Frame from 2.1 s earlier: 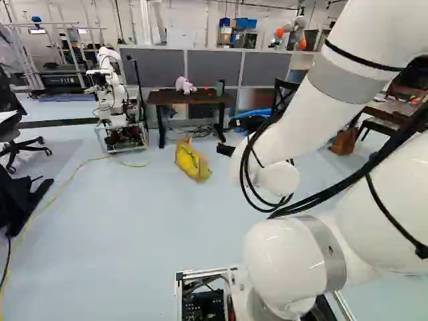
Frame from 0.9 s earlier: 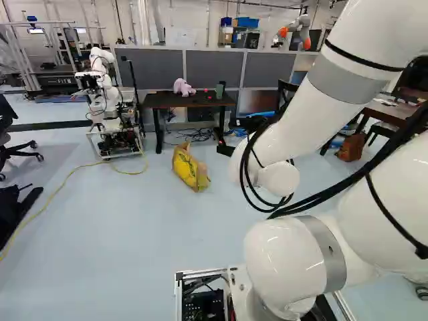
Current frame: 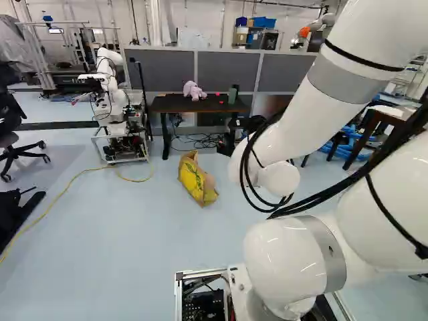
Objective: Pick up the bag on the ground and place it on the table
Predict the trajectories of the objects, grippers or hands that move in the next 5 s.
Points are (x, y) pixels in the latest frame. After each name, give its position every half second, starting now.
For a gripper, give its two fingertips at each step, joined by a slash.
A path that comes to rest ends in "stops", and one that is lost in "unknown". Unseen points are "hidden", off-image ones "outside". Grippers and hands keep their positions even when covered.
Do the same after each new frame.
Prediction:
yellow lemon-print tote bag: (198, 179) (208, 186) (214, 195) (219, 203) (221, 212) (222, 219) (222, 223) stops
robot's right gripper: (221, 144)/(250, 143) (221, 144)/(250, 143) (221, 144)/(250, 143) (221, 144)/(250, 143) (221, 144)/(250, 143) (221, 144)/(250, 143) (221, 143)/(250, 142) (219, 141)/(247, 140) (216, 148)/(242, 146) (215, 155)/(239, 153) (214, 162)/(237, 160)

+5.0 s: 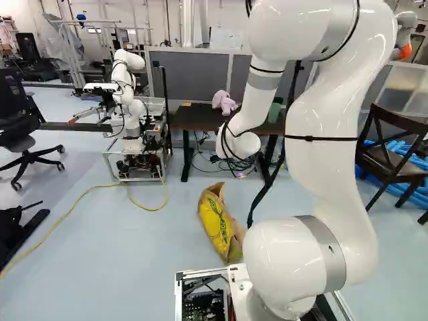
robot's right gripper: (214, 162)/(237, 160) (214, 169)/(236, 167) (214, 176)/(235, 174) (214, 184)/(234, 178) (214, 190)/(233, 182) (214, 196)/(233, 188) (214, 200)/(232, 193) (214, 204)/(232, 196) (214, 208)/(232, 200) (214, 211)/(231, 203) (213, 215)/(230, 207)

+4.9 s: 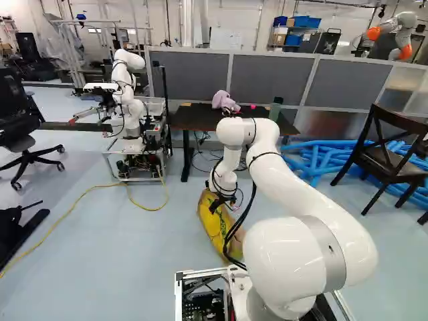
robot's right gripper: (213, 214)/(230, 206) (213, 218)/(229, 210) (215, 218)/(226, 213) (221, 216)/(221, 215) (221, 213)/(221, 213) (220, 211)/(221, 211) (220, 209)/(221, 209) (220, 209)/(221, 209) (220, 208)/(221, 207) stops

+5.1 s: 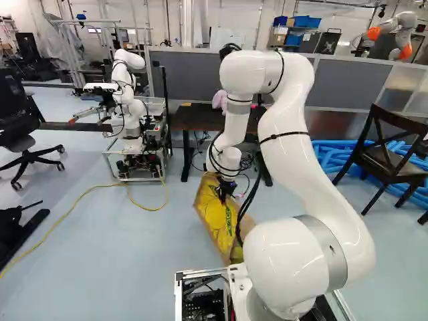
yellow lemon-print tote bag: (224, 217) (225, 214) (226, 209) (227, 205) (227, 202) (228, 199) (230, 196) (231, 191) (233, 186) (235, 182) (237, 177)
robot's right gripper: (223, 205)/(223, 204) (223, 199)/(224, 199) (223, 194)/(224, 194) (224, 191)/(225, 191) (224, 187)/(225, 187) (225, 184)/(226, 184) (226, 180)/(227, 180) (227, 176)/(228, 175) (228, 171)/(228, 171) (229, 166)/(229, 166) (229, 161)/(230, 161)

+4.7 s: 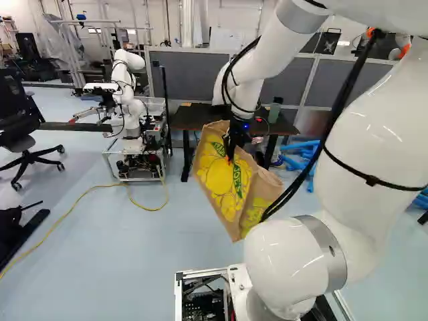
yellow lemon-print tote bag: (236, 180) (238, 174) (240, 169) (242, 163) (245, 155) (248, 150) stops
robot's right gripper: (229, 164)/(230, 164) (230, 158)/(231, 158) (231, 153)/(232, 152) (232, 146)/(233, 146) (234, 138)/(235, 138) (237, 131)/(238, 130) stops

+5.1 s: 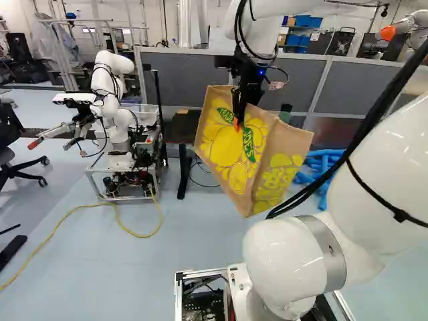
yellow lemon-print tote bag: (251, 148) (250, 148) (251, 148) (251, 148) (251, 148) (251, 148) (251, 148) (250, 148) (246, 145) (239, 140) (233, 137)
robot's right gripper: (237, 130)/(238, 130) (237, 130)/(238, 130) (237, 130)/(238, 130) (237, 130)/(238, 130) (237, 130)/(238, 130) (237, 130)/(238, 130) (237, 130)/(238, 130) (237, 130)/(238, 130) (236, 128)/(237, 128) (229, 123)/(230, 123) (222, 123)/(223, 123)

